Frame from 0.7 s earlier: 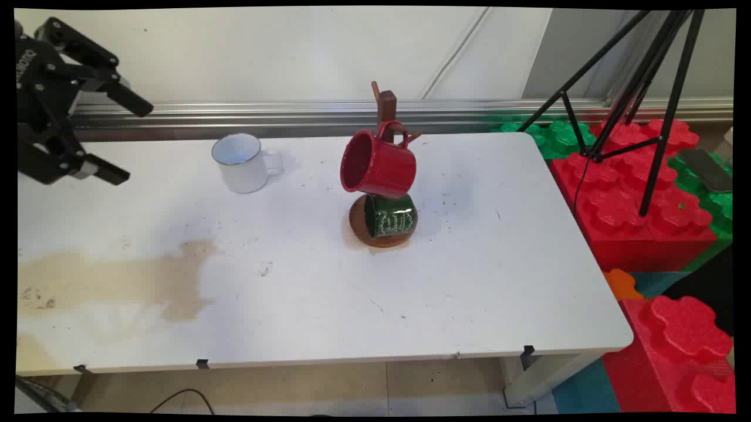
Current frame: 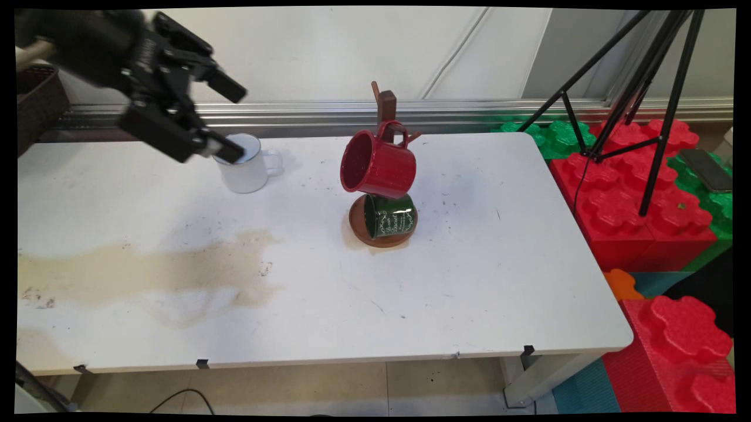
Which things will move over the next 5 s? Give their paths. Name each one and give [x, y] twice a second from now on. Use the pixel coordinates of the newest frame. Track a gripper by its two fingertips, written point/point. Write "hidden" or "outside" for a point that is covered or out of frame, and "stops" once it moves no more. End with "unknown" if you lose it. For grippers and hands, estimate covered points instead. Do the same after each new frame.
red mug: [379, 163] [379, 163] [379, 163] [379, 163] [379, 163] [379, 163] [380, 158] [388, 162] [397, 167] [363, 160] [314, 148]
robot gripper: [241, 155]/[244, 95] [289, 168]/[280, 116] [334, 182]/[317, 137] [372, 189]/[351, 146] [402, 194]/[378, 154] [402, 187]/[391, 171] [396, 179]/[392, 172] [402, 186]/[398, 179] [410, 195]/[405, 188] [374, 190]/[370, 183] [322, 180]/[319, 173]

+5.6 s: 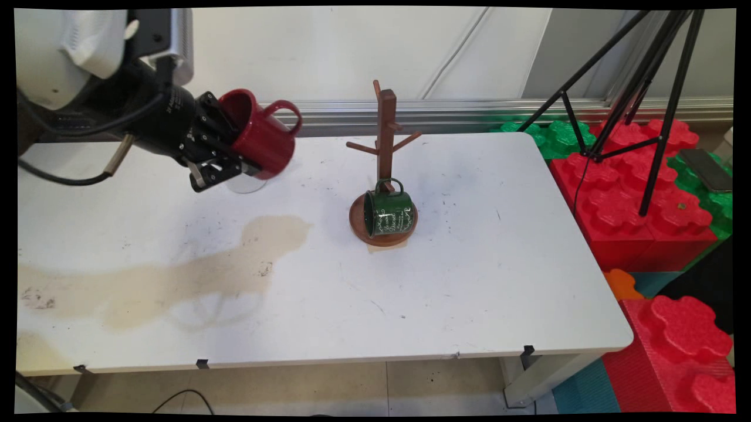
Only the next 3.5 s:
red mug: [256, 134] [255, 138] [260, 152] [268, 170] [273, 183] [278, 194] stops
robot gripper: [259, 169]/[258, 162] [257, 168]/[256, 161] [258, 179]/[258, 172] [261, 193]/[261, 187] [266, 204]/[266, 198] [271, 213]/[271, 207] [272, 218]/[272, 207] [271, 221]/[273, 202]

